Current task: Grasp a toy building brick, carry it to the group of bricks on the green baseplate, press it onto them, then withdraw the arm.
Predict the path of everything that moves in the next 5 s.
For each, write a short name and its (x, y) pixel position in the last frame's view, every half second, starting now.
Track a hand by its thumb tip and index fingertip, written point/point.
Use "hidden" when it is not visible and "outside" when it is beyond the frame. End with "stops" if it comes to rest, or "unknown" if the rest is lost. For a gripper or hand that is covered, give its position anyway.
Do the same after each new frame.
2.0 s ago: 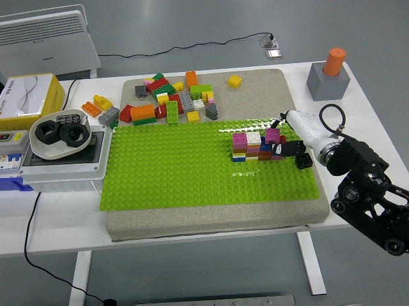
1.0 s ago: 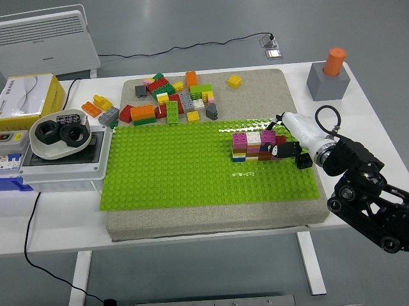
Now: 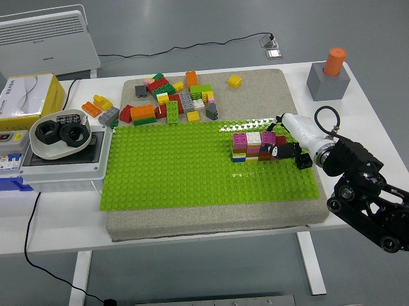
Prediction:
white and black robot hand: (265, 145)/(268, 130) (266, 146)/(268, 131) (268, 148)/(266, 129) (268, 148)/(265, 129) (265, 147)/(264, 124) (259, 137)/(268, 111) (289, 107)/(299, 109) (277, 115)/(286, 118) (262, 128)/(272, 124) (245, 141)/(261, 133) (239, 145)/(256, 133)

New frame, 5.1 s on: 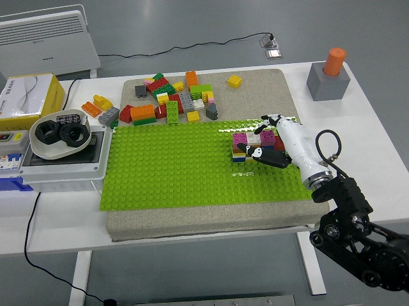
white and black robot hand: (238, 145)/(255, 133) (242, 145)/(259, 133) (246, 146)/(263, 135) (250, 144)/(266, 133) (252, 145)/(268, 133) (251, 147)/(267, 135) (252, 147)/(268, 135) (253, 149)/(268, 136) (251, 150)/(266, 136) stops

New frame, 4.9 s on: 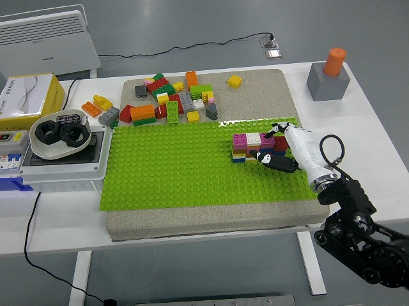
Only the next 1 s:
white and black robot hand: (250, 151)/(265, 137) (249, 145)/(264, 132) (271, 124)/(284, 113)

